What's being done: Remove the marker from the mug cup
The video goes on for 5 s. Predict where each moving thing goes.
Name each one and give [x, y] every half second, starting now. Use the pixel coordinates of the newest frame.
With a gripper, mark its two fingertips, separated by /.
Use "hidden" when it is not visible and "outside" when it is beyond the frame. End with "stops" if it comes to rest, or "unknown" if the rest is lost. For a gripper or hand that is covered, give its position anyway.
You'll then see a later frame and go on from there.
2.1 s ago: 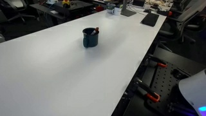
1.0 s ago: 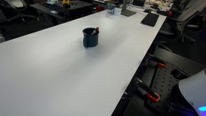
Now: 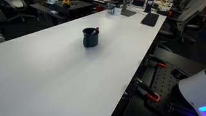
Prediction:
gripper: [148, 5]/[147, 10] [146, 7]/[145, 12] [146, 7]/[145, 13] [135, 9]/[133, 15] [123, 5]/[118, 11] [123, 6]/[118, 12] [115, 16]/[110, 23] [110, 19]/[104, 25] [110, 21]/[104, 28] [105, 23]/[99, 30] [102, 22]/[96, 28]

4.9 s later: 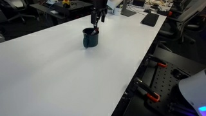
gripper: [102, 22]/[96, 28] [103, 23]/[96, 30] [102, 24]/[96, 31] [101, 27]/[97, 31] [99, 29]/[99, 30] [100, 28]/[98, 30] [100, 24]/[95, 30] [101, 24]/[95, 31] [100, 24]/[94, 31] [98, 25]/[93, 30] [96, 26]/[94, 28]

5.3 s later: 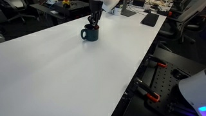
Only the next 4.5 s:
white marker with red cap: [92, 30] [92, 29] [92, 25] [91, 21] [90, 22] [90, 23] [93, 27] [101, 34] [106, 38] [111, 45]
gripper: [96, 26]/[94, 28] [96, 26]/[95, 28] [94, 17]/[92, 19] [93, 9]/[91, 11] [90, 4]/[89, 5] [87, 10]/[85, 11] [94, 21]/[93, 22] [102, 30]/[101, 32] [105, 30]/[103, 32] [106, 29]/[103, 33]

